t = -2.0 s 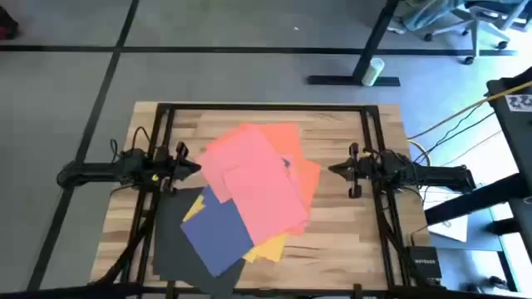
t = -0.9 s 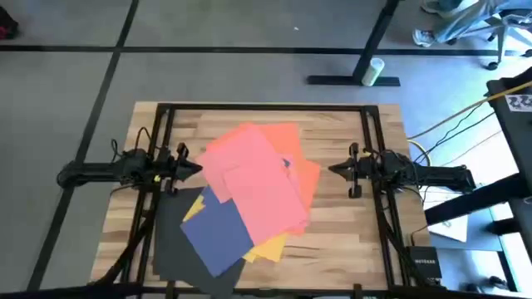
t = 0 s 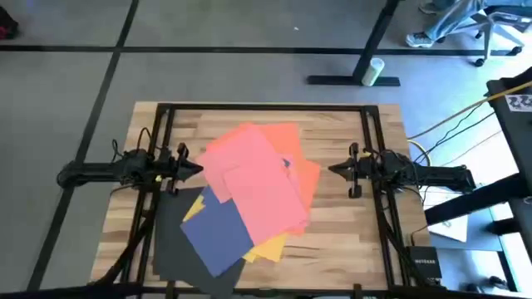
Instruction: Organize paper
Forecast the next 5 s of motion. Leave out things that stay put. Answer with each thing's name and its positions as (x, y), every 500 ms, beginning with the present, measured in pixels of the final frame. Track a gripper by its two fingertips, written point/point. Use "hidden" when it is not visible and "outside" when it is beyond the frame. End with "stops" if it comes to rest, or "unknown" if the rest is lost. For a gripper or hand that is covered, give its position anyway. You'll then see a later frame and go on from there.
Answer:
left gripper: (204, 168)/(204, 169) (201, 165)/(201, 167) (202, 165)/(202, 168) (212, 166)/(212, 169) (228, 169)/(228, 172) (230, 167)/(230, 169) (235, 159)/(235, 161) (238, 158)/(237, 160) (231, 162)/(231, 164) (232, 165)/(231, 168) (234, 169)/(233, 171)
right gripper: (328, 167)/(328, 169) (328, 167)/(328, 169) (328, 167)/(328, 169) (331, 163)/(331, 166) (336, 159)/(336, 162) (334, 156)/(334, 159) (333, 148)/(332, 151) (323, 149)/(322, 154) (312, 151)/(309, 157) (308, 153)/(305, 160) (306, 154)/(303, 162)

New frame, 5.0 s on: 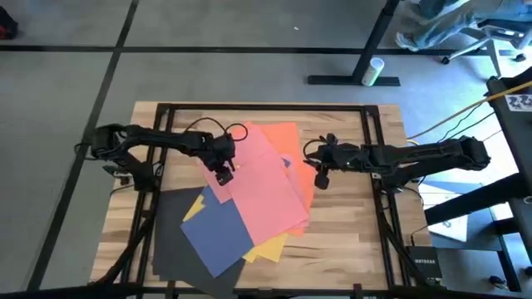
pink paper sheet: (265, 197) (265, 197) (268, 198) (274, 201) (278, 203) (281, 206) (284, 210) (273, 212) (266, 214) (276, 204) (300, 179)
left gripper: (234, 169)/(233, 171) (235, 170)/(233, 172) (237, 169)/(236, 171) (240, 166)/(239, 168) (245, 169)/(244, 171) (251, 173)/(249, 175) (257, 177)/(255, 179) (258, 178)/(257, 181) (258, 178)/(257, 181) (258, 175)/(256, 177) (255, 168)/(253, 173)
right gripper: (306, 154)/(303, 162) (306, 154)/(303, 162) (306, 155)/(304, 162) (307, 155)/(304, 163) (296, 158)/(293, 167) (282, 162)/(280, 173) (268, 165)/(266, 178) (266, 171)/(265, 177) (269, 174)/(269, 176) (283, 168)/(283, 170) (303, 151)/(303, 154)

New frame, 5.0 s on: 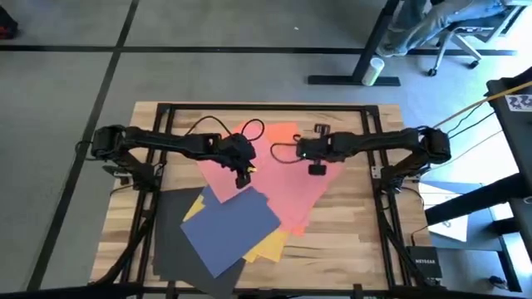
pink paper sheet: (300, 179) (319, 152) (321, 143) (320, 147) (322, 146) stops
left gripper: (255, 168)/(253, 173) (256, 166)/(251, 174) (258, 165)/(252, 173) (259, 166)/(253, 173) (259, 168)/(253, 174) (259, 170)/(253, 176) (260, 170)/(256, 176) (263, 173)/(260, 177) (265, 175)/(262, 179) (267, 181)/(264, 185) (264, 185)/(262, 188)
right gripper: (303, 151)/(303, 154) (320, 124)/(320, 127) (323, 115)/(322, 117) (321, 118)/(319, 120) (323, 112)/(318, 116) (325, 107)/(318, 112) (317, 116)/(313, 124) (314, 145)/(312, 152) (316, 165)/(315, 171) (317, 171)/(318, 176) (318, 172)/(319, 175)

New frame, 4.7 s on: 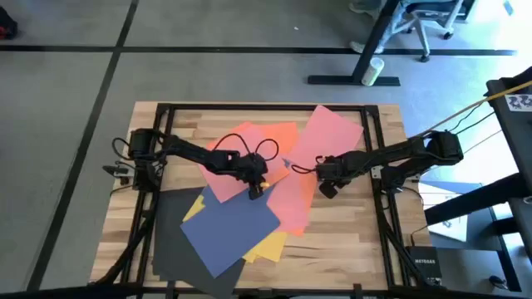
pink paper sheet: (239, 163) (231, 162) (222, 162) (211, 162) stops
pink paper sheet: (271, 195) (264, 195) (256, 194) (248, 193) stops
blue paper sheet: (230, 228) (226, 229) (221, 230) (216, 230) stops
orange paper sheets: (271, 169) (264, 169) (255, 169) (246, 167) stops
yellow paper sheets: (239, 223) (234, 223) (228, 223) (223, 222) stops
left gripper: (268, 184)/(265, 188) (262, 185)/(259, 188) (255, 185)/(253, 189) (248, 185)/(246, 188) stops
right gripper: (318, 172)/(318, 176) (319, 171)/(320, 175) (320, 170)/(321, 174) (318, 169)/(319, 172) (314, 170)/(315, 174) (317, 171)/(318, 174) (322, 170)/(323, 174) (327, 170)/(328, 173) stops

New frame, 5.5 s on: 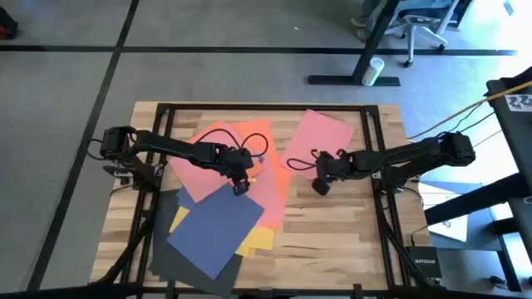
pink paper sheet: (317, 147) (325, 145) (325, 145) (324, 145) (325, 145) (326, 145) (326, 145) (326, 145) (326, 145) (327, 145) (331, 145)
right gripper: (318, 169)/(319, 172) (326, 168)/(326, 171) (320, 169)/(321, 172) (315, 170)/(316, 173) (318, 172)/(319, 175) (325, 170)/(325, 173) (325, 162)/(325, 166) (314, 158)/(314, 162) (312, 159)/(313, 162) (316, 160)/(317, 163) (319, 160)/(320, 164)

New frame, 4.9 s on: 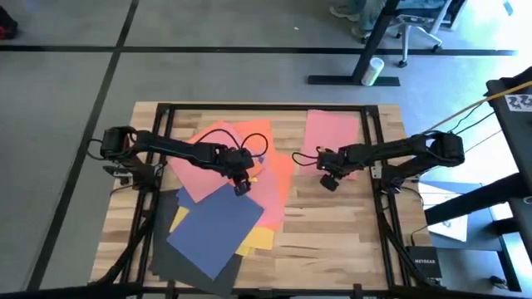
pink paper sheet: (330, 145) (336, 145) (342, 167) (341, 166) (340, 162) (340, 161) (341, 158) (341, 153) (340, 151) stops
right gripper: (318, 160)/(319, 164) (321, 160)/(322, 164) (320, 161)/(321, 165) (320, 155)/(321, 159) (320, 152)/(321, 155) (321, 152)/(322, 155) (322, 151)/(322, 155) (321, 148)/(322, 152) (323, 142)/(323, 146) (324, 136)/(324, 140) (325, 133)/(325, 136)

